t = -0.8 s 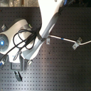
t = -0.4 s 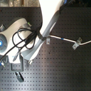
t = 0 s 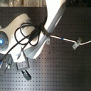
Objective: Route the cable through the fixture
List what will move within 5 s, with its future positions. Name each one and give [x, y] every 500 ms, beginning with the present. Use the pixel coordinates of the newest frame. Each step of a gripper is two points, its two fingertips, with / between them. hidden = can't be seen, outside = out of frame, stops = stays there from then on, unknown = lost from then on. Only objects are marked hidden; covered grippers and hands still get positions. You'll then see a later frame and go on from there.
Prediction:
white cable: [44, 37] [44, 37] [44, 37] [44, 37] [44, 37] [44, 37] [44, 38] [44, 38] stops
robot's right gripper: [23, 44]/[23, 43] [26, 44]/[25, 43] [26, 44]/[26, 43] [24, 40]/[23, 40] [26, 42]/[25, 42] [27, 43]/[26, 43] [30, 47]/[30, 47] [32, 50]/[31, 50] [31, 49]/[30, 48] [33, 50]/[32, 50] [31, 50]/[31, 50]

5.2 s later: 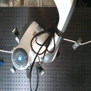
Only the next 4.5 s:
white cable: [44, 39] [44, 39] [44, 38] stops
robot's right gripper: [31, 50]/[30, 50] [30, 50]/[30, 50] [23, 47]/[23, 47] [24, 47]/[23, 46] [26, 45]/[25, 45] [23, 43]/[22, 43] [25, 43]/[24, 43] [28, 44]/[27, 44] [26, 42]/[26, 42] [25, 43]/[24, 43]

